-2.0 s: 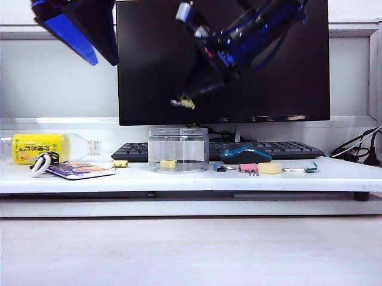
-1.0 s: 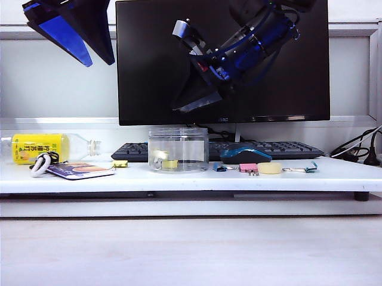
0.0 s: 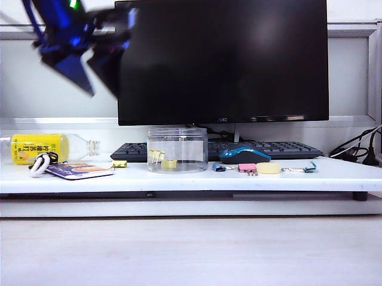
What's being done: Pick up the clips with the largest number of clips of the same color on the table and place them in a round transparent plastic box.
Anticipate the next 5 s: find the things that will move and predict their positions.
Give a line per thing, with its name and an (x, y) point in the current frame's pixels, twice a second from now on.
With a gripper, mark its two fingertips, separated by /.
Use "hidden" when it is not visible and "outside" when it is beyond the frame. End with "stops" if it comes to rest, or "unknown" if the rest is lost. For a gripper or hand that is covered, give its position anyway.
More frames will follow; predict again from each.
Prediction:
yellow binder clip: (119, 164) (119, 164) (119, 164) (119, 164) (119, 164) (120, 164) (120, 163) (119, 137) (137, 113) (162, 92) (177, 103)
robot's left gripper: (97, 92)/(120, 95) (104, 141)/(127, 141) (109, 152)/(133, 151) (112, 162)/(137, 161) (111, 165)/(137, 166) (116, 166)/(135, 167) (121, 166)/(132, 166) (118, 155)/(129, 155) (136, 95)/(147, 92) (165, 94)/(175, 90) (181, 103)/(191, 99)
robot's right gripper: outside outside outside outside outside outside outside outside outside/(214, 3) outside/(217, 7) outside/(217, 6)

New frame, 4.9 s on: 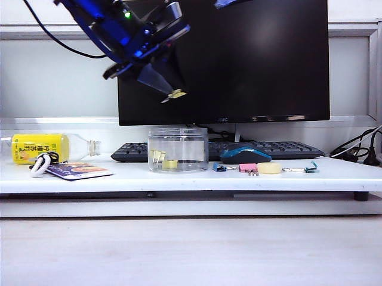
yellow binder clip: (175, 94) (181, 129) (187, 163) stops
robot's left gripper: (178, 94)/(188, 90) (183, 118)/(193, 114) (172, 111)/(188, 106) outside outside outside outside outside outside outside outside
robot's right gripper: outside/(217, 7) outside/(216, 6) outside/(218, 8) outside/(224, 2) outside outside outside outside outside (378, 30)/outside (374, 84)/(378, 85)

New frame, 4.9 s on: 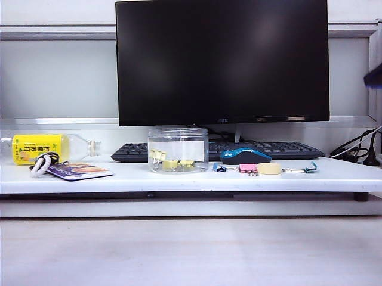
robot's right gripper: (374, 79)/(378, 80) (376, 118)/(380, 119) (380, 151)/outside outside outside outside outside outside outside outside outside

